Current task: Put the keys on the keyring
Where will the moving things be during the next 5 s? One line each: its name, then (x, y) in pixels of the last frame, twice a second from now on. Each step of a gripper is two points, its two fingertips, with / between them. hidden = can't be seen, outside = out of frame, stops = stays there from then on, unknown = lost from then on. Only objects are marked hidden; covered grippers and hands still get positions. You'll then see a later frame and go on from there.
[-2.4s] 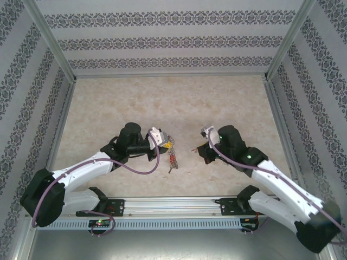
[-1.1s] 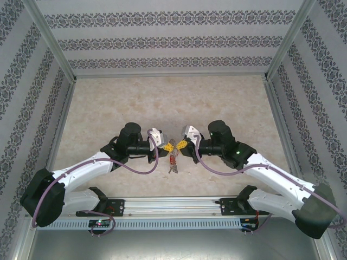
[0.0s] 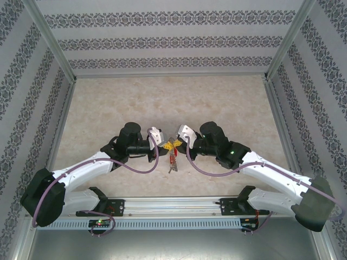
key with red-and-white tag: (171, 163) (172, 161) (173, 159) (176, 158) stops
robot's left gripper: (173, 147)/(173, 148) (173, 146)/(173, 146) (172, 146)/(172, 146) (171, 143)/(172, 146) (173, 140)/(175, 145) (175, 142)/(176, 146) stops
robot's right gripper: (175, 144)/(175, 143) (176, 142)/(177, 142) (180, 139)/(180, 139) (179, 139)/(180, 139) (178, 141)/(178, 141) (178, 141)/(178, 141) (177, 141)/(177, 141) (177, 142)/(177, 142) (177, 142)/(177, 142) (179, 141)/(179, 141) (181, 142)/(181, 142)

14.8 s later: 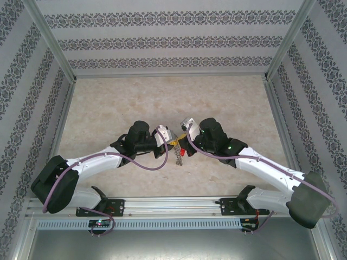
metal keyring disc: (177, 149) (177, 149) (178, 149) (177, 149) (177, 149) (177, 149) (177, 148) (177, 148) (176, 148) (178, 152) (181, 156)
key with red-and-white tag: (178, 156) (178, 155) (178, 155) (178, 156) (178, 156) (177, 156) (177, 155) (177, 155) (177, 155) (184, 160) (192, 166)
robot's left gripper: (176, 143)/(176, 143) (176, 142)/(177, 143) (176, 141)/(177, 144) (175, 140)/(177, 144) (175, 139)/(177, 143) (176, 140)/(176, 143) (176, 141)/(176, 142) (176, 141)/(176, 142) (176, 141)/(176, 142) (171, 137)/(174, 143) (167, 136)/(170, 141)
robot's right gripper: (178, 140)/(179, 140) (180, 141)/(180, 140) (179, 138)/(179, 138) (178, 139)/(179, 139) (178, 139)/(178, 139) (178, 139)/(178, 139) (180, 138)/(180, 138) (180, 139)/(180, 139) (175, 137)/(176, 137) (183, 141)/(184, 141) (195, 154)/(196, 154)

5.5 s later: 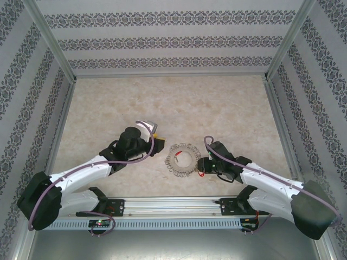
metal keyring disc: (183, 160) (183, 160) (182, 160) (181, 160) (180, 161) (179, 162) (180, 162) (180, 162) (178, 162) (177, 159) (174, 145)
key with red-and-white tag: (200, 172) (199, 172) (199, 171) (199, 171) (197, 172) (195, 173) (196, 173) (196, 173) (194, 172) (194, 172) (190, 158)
key with red tag: (178, 155) (178, 155) (177, 155) (177, 155) (175, 156) (172, 157) (172, 156) (173, 156) (173, 156) (173, 152) (168, 138)
robot's left gripper: (158, 136)/(165, 140) (155, 151)/(165, 152) (163, 151)/(172, 151) (165, 155)/(173, 155) (166, 154)/(173, 154) (167, 154)/(172, 155) (167, 153)/(172, 153) (166, 153)/(171, 153) (166, 155)/(172, 155) (168, 151)/(169, 151) (169, 142)/(169, 142)
robot's right gripper: (199, 165)/(205, 165) (202, 154)/(208, 156) (196, 156)/(202, 158) (194, 157)/(199, 158) (191, 156)/(194, 157) (189, 156)/(192, 157) (190, 154)/(195, 155) (193, 160)/(197, 161) (190, 159)/(192, 159) (189, 158)/(192, 159) (192, 146)/(197, 147)

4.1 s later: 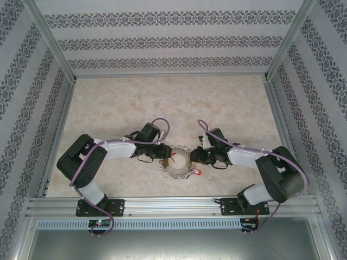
metal keyring disc: (177, 162) (177, 159) (174, 141) (175, 125) (177, 119) (178, 119) (178, 119) (178, 119) (173, 122) (168, 125) (166, 127)
key with red-and-white tag: (194, 172) (194, 172) (189, 154) (189, 140) (191, 138) (190, 138) (190, 137) (190, 137) (183, 141) (177, 144) (175, 145)
key with red tag: (173, 155) (173, 151) (166, 135) (165, 121) (167, 115) (167, 115) (168, 115) (167, 115) (165, 116) (162, 119) (160, 122)
robot's left gripper: (166, 155)/(171, 155) (168, 149)/(169, 149) (167, 138)/(168, 138) (161, 118)/(161, 118) (164, 109)/(165, 109) (165, 109)/(166, 109) (165, 109)/(166, 109) (165, 108)/(165, 108) (164, 109)/(164, 109) (160, 115)/(160, 116) (160, 115)/(160, 115)
robot's right gripper: (190, 159)/(192, 159) (189, 157)/(192, 158) (196, 141)/(201, 142) (207, 136)/(212, 134) (195, 146)/(197, 143) (189, 145)/(190, 143) (186, 143)/(188, 140) (190, 140)/(192, 138) (195, 138)/(198, 135) (187, 144)/(189, 142) (179, 147)/(180, 146)

